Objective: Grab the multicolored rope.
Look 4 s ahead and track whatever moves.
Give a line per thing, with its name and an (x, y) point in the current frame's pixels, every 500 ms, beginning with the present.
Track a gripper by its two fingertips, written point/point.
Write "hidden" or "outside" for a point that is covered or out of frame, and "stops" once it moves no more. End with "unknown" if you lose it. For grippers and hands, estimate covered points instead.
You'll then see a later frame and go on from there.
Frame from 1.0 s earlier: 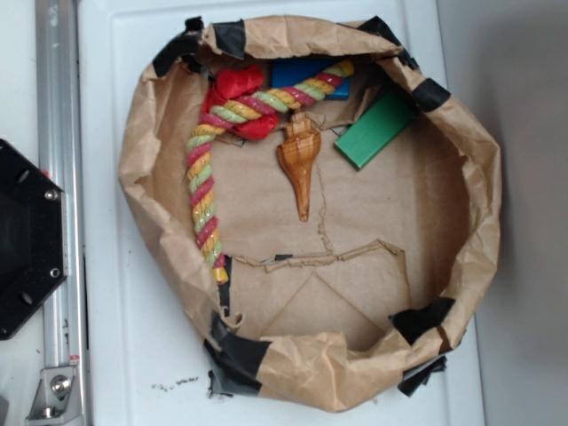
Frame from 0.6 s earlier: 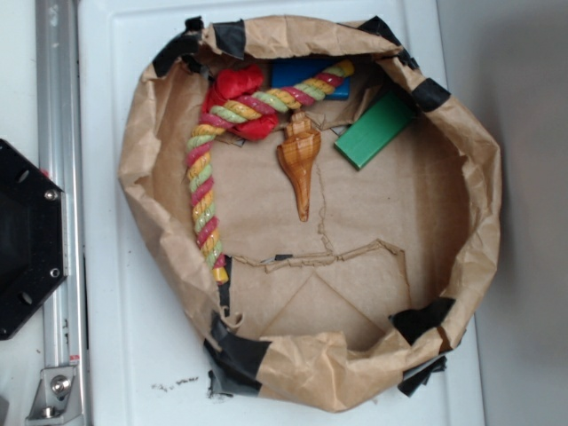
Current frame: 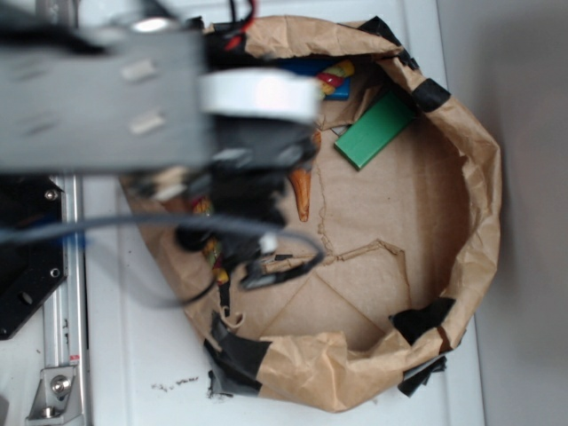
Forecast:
multicolored rope: (222, 131) (222, 131) (222, 131) (222, 131) (224, 130) (230, 128) (239, 130) (267, 132) (324, 127)
brown paper bag: (311, 213) (311, 213) (314, 215) (318, 215) (327, 213) (325, 214) (319, 214) (311, 213) (311, 213)
black robot gripper: (241, 244)/(238, 151) (260, 224)/(249, 126) (239, 210)/(224, 115) (226, 195)/(207, 103) (248, 173)/(222, 84) (264, 153)/(253, 75) (266, 141)/(263, 83) (282, 133)/(283, 103) (319, 146)/(327, 114)

